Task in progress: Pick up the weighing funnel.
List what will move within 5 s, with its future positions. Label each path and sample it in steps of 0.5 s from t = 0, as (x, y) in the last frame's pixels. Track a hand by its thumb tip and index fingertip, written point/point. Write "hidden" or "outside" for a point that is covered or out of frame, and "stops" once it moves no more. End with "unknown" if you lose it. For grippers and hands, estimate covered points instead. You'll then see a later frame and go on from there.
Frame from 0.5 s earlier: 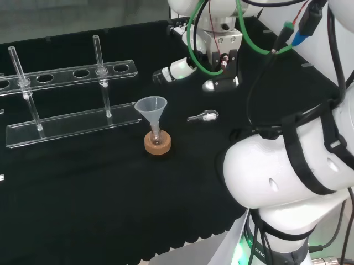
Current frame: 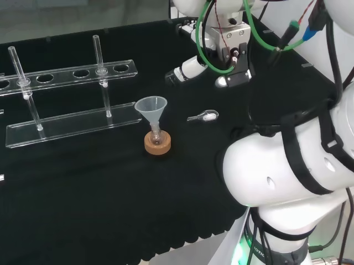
white robot hand: (169, 79)/(179, 30) (179, 84)/(185, 42) (189, 89)/(192, 53) (200, 93)/(198, 64) (202, 103)/(199, 76) (201, 115)/(198, 90) (203, 120)/(199, 96) (204, 121)/(200, 99) (205, 122)/(202, 101) (206, 122)/(203, 103) (207, 122)/(204, 105)

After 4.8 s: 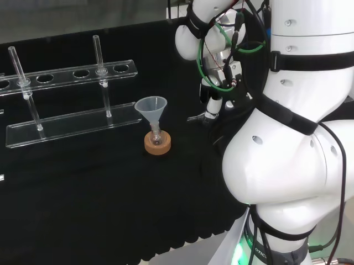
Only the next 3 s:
glass weighing funnel with white powder: (204, 116) (203, 115) (202, 114) (201, 114) (202, 113) (203, 108) (204, 103)
white robot hand: (207, 123)/(204, 104) (206, 122)/(205, 105) (205, 121)/(205, 107) (204, 121)/(206, 108) (204, 120)/(207, 107) (205, 114)/(209, 102) (206, 110)/(210, 97)

